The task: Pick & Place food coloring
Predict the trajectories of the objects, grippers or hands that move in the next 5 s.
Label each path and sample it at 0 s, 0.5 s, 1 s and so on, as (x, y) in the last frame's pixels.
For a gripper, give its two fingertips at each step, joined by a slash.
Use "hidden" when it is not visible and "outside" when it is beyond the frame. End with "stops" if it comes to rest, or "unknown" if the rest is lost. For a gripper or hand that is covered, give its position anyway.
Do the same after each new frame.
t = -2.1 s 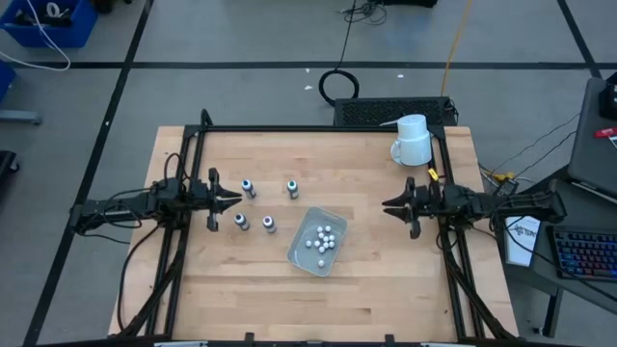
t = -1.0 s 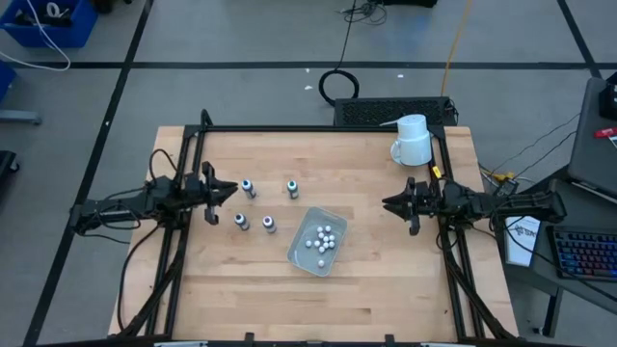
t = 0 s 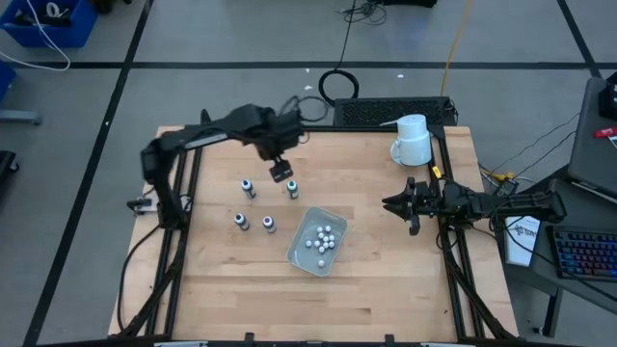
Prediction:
robot's left gripper: (275, 152)/(283, 170) (288, 169)/(292, 185) (292, 169)/(294, 187) (293, 177)/(293, 195) (292, 177)/(293, 194) (292, 179)/(293, 192) (295, 180)/(295, 187) (292, 179)/(293, 188) (307, 218)/(305, 227) stops

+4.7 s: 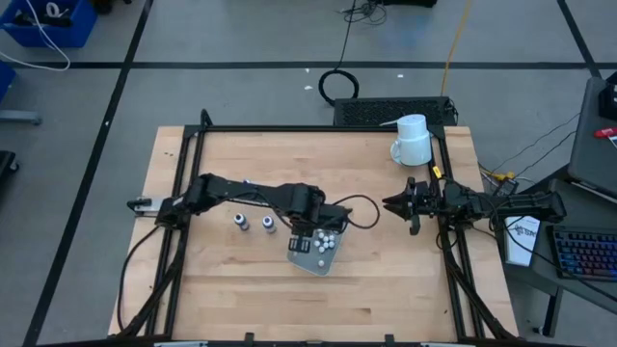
robot's left gripper: (307, 218)/(305, 226) (305, 222)/(303, 230) (308, 225)/(306, 232) (311, 226)/(309, 233) (311, 225)/(309, 233) (311, 225)/(309, 233) (308, 225)/(306, 233) (308, 222)/(304, 240) (309, 210)/(306, 231) (276, 198)/(280, 220) (266, 210)/(270, 228)

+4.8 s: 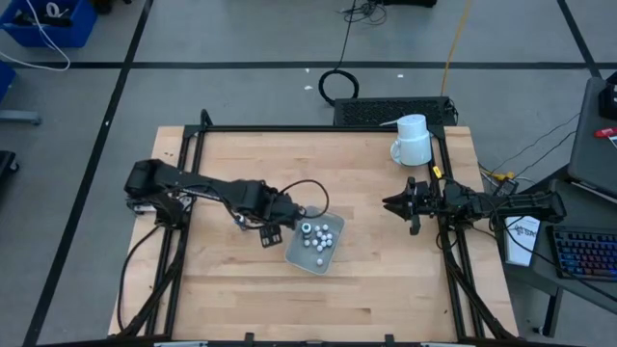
robot's left gripper: (269, 206)/(273, 225) (266, 212)/(270, 229) (267, 209)/(271, 226) (269, 215)/(271, 229) (268, 215)/(271, 229) (269, 218)/(270, 225) (282, 222)/(283, 231) (298, 246)/(296, 255) (302, 249)/(301, 257) stops

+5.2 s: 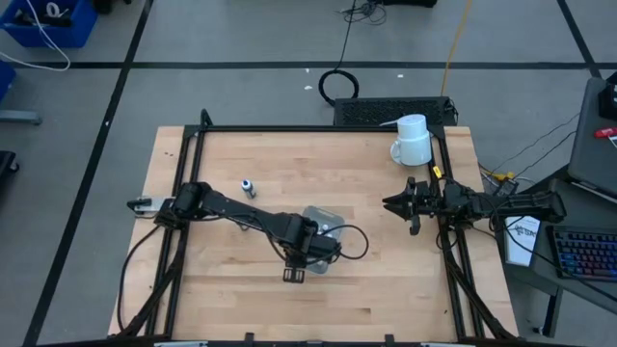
blue-capped food coloring bottle: (249, 189) (249, 189) (249, 189) (249, 189) (249, 189) (249, 189) hidden hidden hidden hidden (292, 197)
robot's left gripper: (303, 250)/(301, 260) (304, 246)/(302, 263) (302, 237)/(300, 255) (262, 177)/(269, 193) (247, 171)/(257, 183) (243, 176)/(253, 187) (241, 180)/(251, 190) (244, 180)/(253, 191) (244, 181)/(253, 192) (246, 184)/(251, 189) (270, 178)/(274, 185)

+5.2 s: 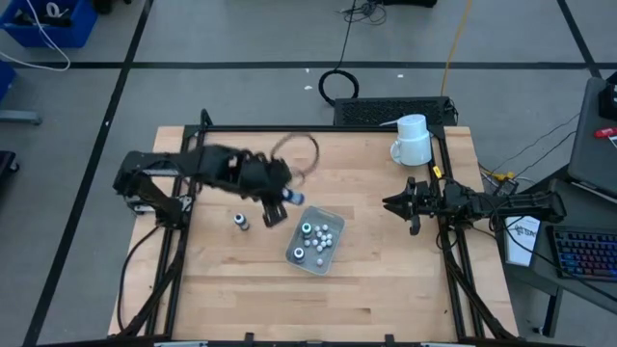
blue-capped food coloring bottle: (292, 197) hidden hidden hidden hidden hidden hidden hidden hidden (305, 213) (305, 213)
robot's left gripper: (285, 188)/(288, 196) (307, 201)/(308, 209) (310, 197)/(311, 205) (306, 205)/(307, 213) (305, 212)/(305, 219) (307, 211)/(308, 218) (304, 210)/(305, 217) (303, 206)/(305, 222) (309, 205)/(311, 222) (292, 199)/(295, 216) (263, 198)/(270, 213)

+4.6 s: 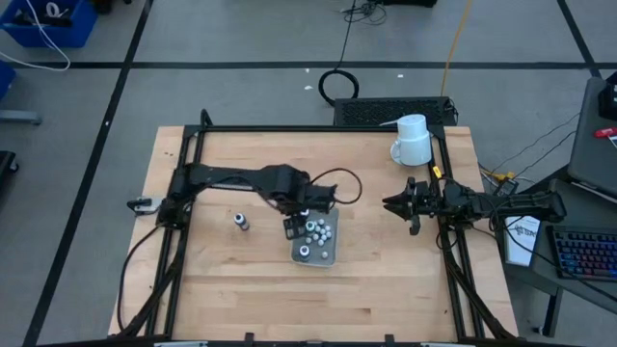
robot's left gripper: (291, 201)/(294, 218) (252, 202)/(260, 216) (238, 207)/(248, 219) (236, 213)/(245, 225) (235, 214)/(244, 225) (240, 217)/(245, 223) (258, 214)/(262, 221) (291, 211)/(292, 219) (304, 231)/(304, 240) (296, 222)/(297, 231) (294, 225)/(295, 233)

